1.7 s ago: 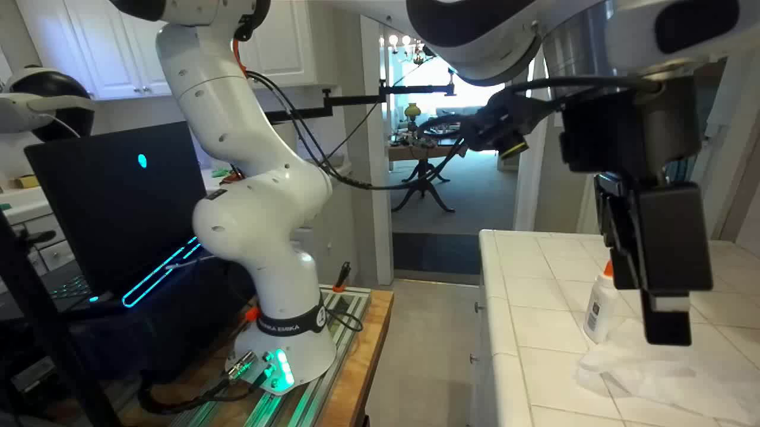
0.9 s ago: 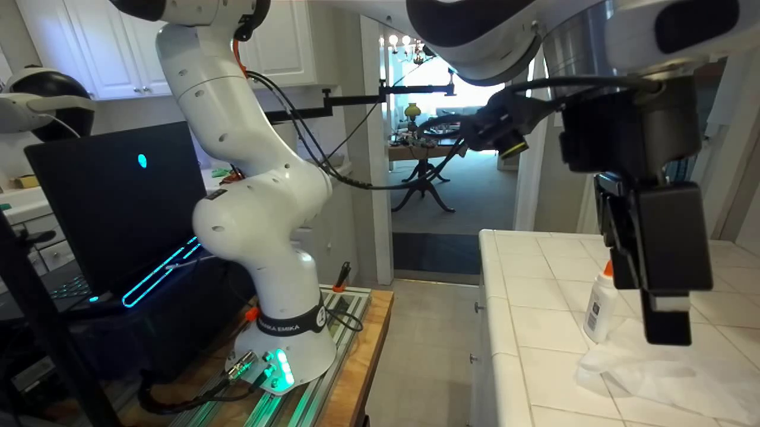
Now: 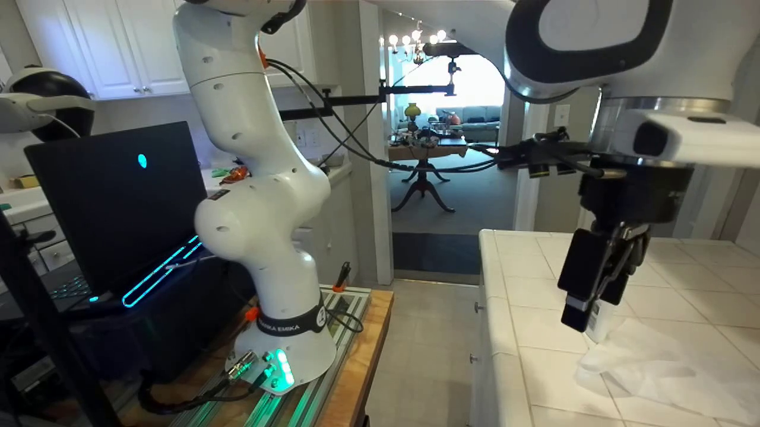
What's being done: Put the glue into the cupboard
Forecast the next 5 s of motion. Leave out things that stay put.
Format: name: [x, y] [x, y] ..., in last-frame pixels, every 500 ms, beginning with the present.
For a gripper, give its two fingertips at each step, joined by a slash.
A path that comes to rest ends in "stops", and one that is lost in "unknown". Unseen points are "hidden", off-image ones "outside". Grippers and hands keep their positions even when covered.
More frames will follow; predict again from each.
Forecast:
gripper: [575, 328]/[608, 305] [565, 285]/[598, 272] [572, 272]/[599, 256] [571, 273]/[591, 255] [582, 285]/[598, 267] [583, 291]/[600, 272] [566, 286]/[585, 269] [561, 290]/[568, 271] [577, 292]/[574, 270] [585, 293]/[580, 269] [603, 292]/[595, 266]

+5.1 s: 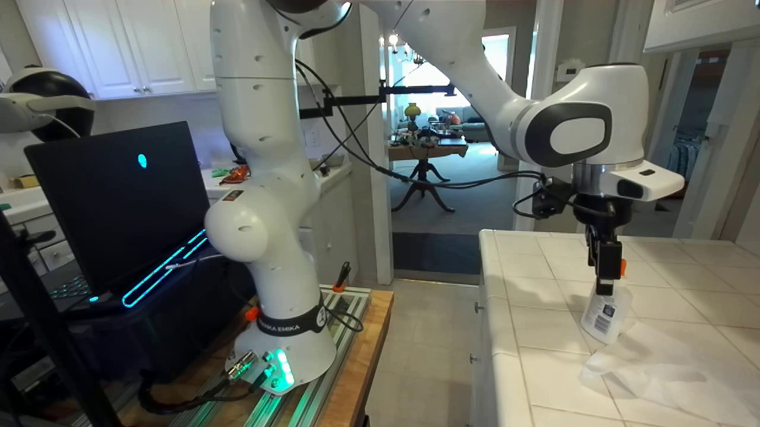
white glue bottle with orange cap: [608, 308] [607, 307] [607, 307] [607, 308] [607, 309] [606, 313] [616, 297] [642, 255] [687, 195] [712, 162] [714, 158]
gripper: [604, 293]/[596, 267] [611, 301]/[607, 275] [607, 302]/[617, 280] [596, 305]/[613, 286] [588, 307]/[603, 291] [595, 306]/[601, 299] [599, 302]/[604, 297] [628, 248]/[634, 242] [679, 189]/[682, 185] [705, 150]/[707, 146] [702, 154]/[704, 150]

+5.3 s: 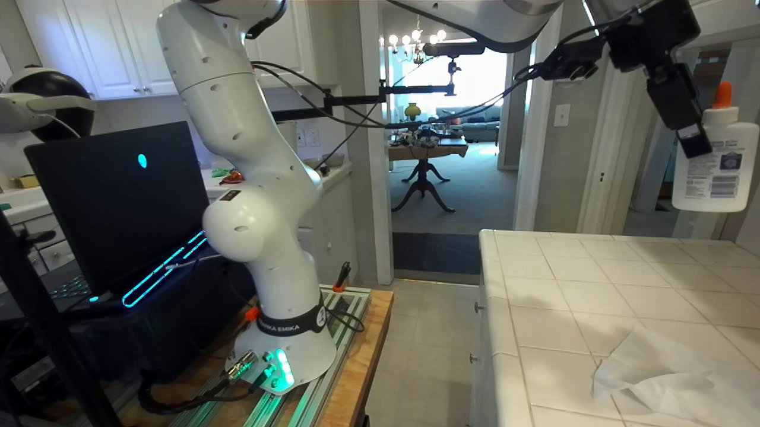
white glue bottle with orange cap: [715, 158] [747, 114] [756, 93] hidden hidden hidden hidden hidden hidden hidden hidden
gripper: [704, 153]/[706, 149] [745, 106]/[746, 103] outside outside outside outside outside outside outside outside outside

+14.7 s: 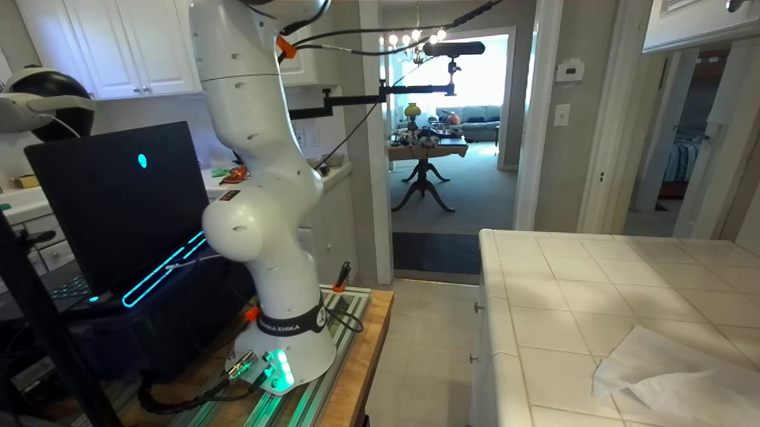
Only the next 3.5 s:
gripper: outside outside outside outside outside [729, 36]/[702, 46] [676, 70]/[647, 75] [674, 79]/[643, 82]

